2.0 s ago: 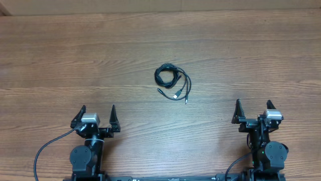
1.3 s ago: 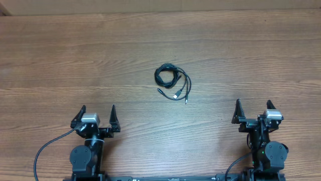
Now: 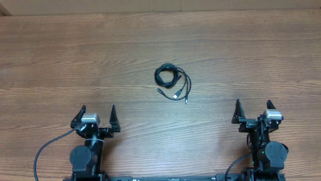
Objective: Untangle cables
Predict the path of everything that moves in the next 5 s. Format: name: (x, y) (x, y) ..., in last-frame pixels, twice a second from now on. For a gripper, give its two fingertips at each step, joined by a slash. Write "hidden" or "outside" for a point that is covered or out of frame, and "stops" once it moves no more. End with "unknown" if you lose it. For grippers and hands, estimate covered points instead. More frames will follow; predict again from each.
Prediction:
black cable bundle: (173, 81) (173, 81) (173, 81) (173, 81) (173, 81) (173, 81) (173, 81) (172, 84) (172, 93) (176, 100) (176, 100)
robot's left gripper: (86, 107)/(113, 106) (87, 106)/(113, 105) (90, 113)/(114, 110) (101, 102)/(125, 100) (127, 94)/(144, 89) (142, 81)/(162, 78) (152, 77)/(165, 73) (154, 82)/(161, 81) (150, 98)/(151, 97) (151, 101)/(167, 92) (152, 83)/(165, 87)

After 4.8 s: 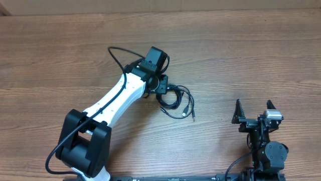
black cable bundle: (176, 100) (176, 100) (176, 100) (175, 101) (171, 102) (164, 102) (156, 103) (153, 103) (154, 102) (153, 76) (158, 82)
robot's left gripper: (151, 86)/(164, 87) (150, 87)/(166, 94) (149, 102)/(165, 100) (160, 101)/(163, 100) (154, 93)/(154, 93) (134, 93)/(156, 97) (151, 101)/(161, 95) (147, 109)/(158, 98) (148, 103)/(148, 102) (140, 74)/(140, 74) (146, 79)/(147, 79)

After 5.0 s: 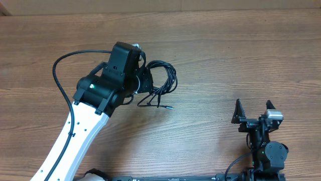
black cable bundle: (158, 82) (147, 83) (148, 79) (149, 81) (156, 89) (161, 92) (167, 94) (172, 97) (179, 96) (185, 94) (184, 95)
robot's left gripper: (146, 79)/(147, 79) (132, 82)/(133, 82) (134, 79)/(135, 79) (134, 87)/(134, 86) (141, 96)/(142, 95) (149, 100)/(149, 99) (136, 93)/(137, 93) (153, 88)/(154, 88) (170, 91)/(170, 91) (189, 99)/(189, 99) (189, 95)/(189, 95)
robot's right gripper: (239, 100)/(267, 102) (221, 108)/(226, 109) (216, 108)/(225, 110) (189, 114)/(197, 105) (152, 123)/(164, 107) (154, 116)/(160, 111) (154, 124)/(154, 124) (165, 111)/(165, 111) (178, 96)/(178, 96) (181, 92)/(181, 92) (182, 88)/(188, 92)

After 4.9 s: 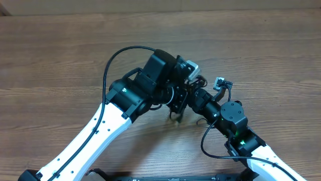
black cable bundle: (187, 95) (175, 95) (164, 95) (163, 101) (166, 105) (170, 104) (172, 102) (174, 103) (172, 105) (170, 104) (160, 95)
robot's left gripper: (194, 98)/(194, 98) (172, 85)/(172, 85) (167, 89)/(167, 89) (162, 98)/(162, 98) (166, 100)/(166, 100) (171, 96)/(172, 99) (150, 73)/(171, 81) (152, 75)/(169, 89) (167, 87)/(171, 95) (170, 92)/(170, 92) (153, 82)/(153, 82)
robot's right gripper: (184, 86)/(188, 89) (174, 95)/(185, 101) (170, 111)/(183, 115) (181, 106)/(194, 105) (179, 111)/(185, 98) (181, 103)/(181, 102) (189, 93)/(190, 93) (184, 100)/(184, 100) (180, 102)/(181, 102) (179, 103)/(181, 102) (182, 97)/(189, 98)

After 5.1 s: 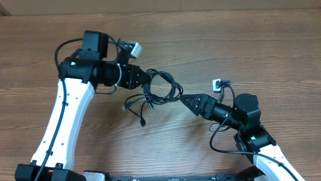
black cable bundle: (157, 93) (164, 91) (172, 89) (170, 84) (170, 85) (170, 87) (170, 87) (168, 82) (169, 81) (172, 83) (174, 76)
robot's left gripper: (149, 79)/(149, 79) (155, 80)/(155, 80) (170, 77)/(170, 77) (165, 74)/(166, 74) (160, 70)/(160, 70) (160, 70)/(160, 70) (169, 72)/(169, 72) (163, 66)/(163, 66) (164, 59)/(164, 59) (165, 60)/(165, 59) (179, 51)/(179, 50)
robot's right gripper: (182, 98)/(190, 101) (181, 95)/(191, 100) (186, 89)/(196, 95) (198, 88)/(210, 97) (191, 91)/(200, 98) (178, 91)/(187, 99) (181, 84)/(189, 96) (185, 94)/(194, 102) (182, 91)/(190, 104) (177, 80)/(182, 94) (167, 77)/(174, 89)

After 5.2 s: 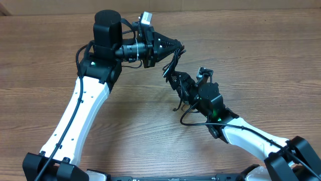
black cable bundle: (175, 70) (174, 73) (159, 98) (158, 99) (158, 101) (157, 102) (161, 105) (165, 105) (168, 108) (170, 108) (166, 103)
robot's left gripper: (179, 44)/(179, 44) (171, 47)/(171, 46) (152, 73)/(152, 73) (132, 86)/(132, 86) (135, 87)/(135, 87) (149, 91)/(149, 90) (149, 98)/(153, 83) (135, 89)/(158, 85) (142, 89)/(161, 98) (155, 94)/(169, 105) (162, 97)/(162, 98)
robot's right gripper: (169, 75)/(176, 84) (179, 83)/(189, 93) (178, 87)/(186, 104) (177, 93)/(187, 104) (158, 120)/(176, 115) (154, 113)/(177, 106) (162, 106)/(162, 105) (169, 103)/(169, 103) (175, 105)/(175, 105) (176, 105)/(176, 105) (175, 105)/(179, 105)

